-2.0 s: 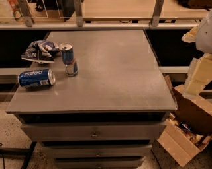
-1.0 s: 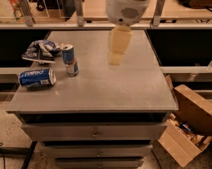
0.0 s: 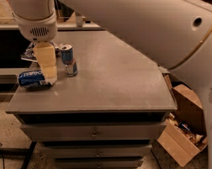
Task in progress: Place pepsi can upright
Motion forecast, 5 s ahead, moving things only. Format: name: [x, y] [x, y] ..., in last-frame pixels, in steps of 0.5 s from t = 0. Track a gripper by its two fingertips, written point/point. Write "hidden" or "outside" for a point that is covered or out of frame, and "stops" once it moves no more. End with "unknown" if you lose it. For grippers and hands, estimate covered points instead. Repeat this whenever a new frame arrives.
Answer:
blue pepsi can: [36, 79] [36, 79] [36, 79] [36, 79] [36, 79] [36, 79] [33, 82] [32, 75] [30, 69] [32, 62] [42, 54]
robot gripper with yellow fingers: [51, 82]/[50, 35] [43, 84]/[44, 39] [34, 85]/[38, 43] [29, 92]/[37, 53] [27, 99]/[40, 61] [29, 102]/[43, 67] [32, 96]/[39, 75] [31, 89]/[38, 68] [30, 82]/[36, 62] [32, 75]/[38, 55] [41, 68]/[46, 49]

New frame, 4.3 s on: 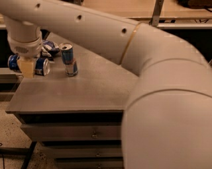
blue pepsi can: [29, 65] [39, 57] [48, 48] [51, 53] [52, 54] [54, 52] [62, 50] [81, 52] [83, 57] [85, 64] [89, 71]
robot gripper with yellow fingers: [29, 77]/[35, 57] [38, 70]/[43, 51] [47, 64]/[52, 44] [48, 67]/[54, 47] [47, 67]/[55, 45] [47, 66]/[58, 43] [55, 64]/[66, 42] [72, 62]/[84, 44] [74, 66]/[86, 49] [77, 73]/[88, 56] [81, 80]/[92, 64]

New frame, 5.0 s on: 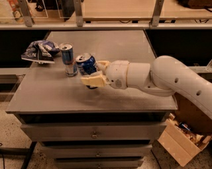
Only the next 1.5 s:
blue pepsi can: [89, 71] [93, 75] [96, 77] [98, 77]
robot gripper with yellow fingers: [81, 80]/[92, 64] [85, 84]/[95, 68] [87, 85]/[97, 69] [88, 85]/[99, 69]

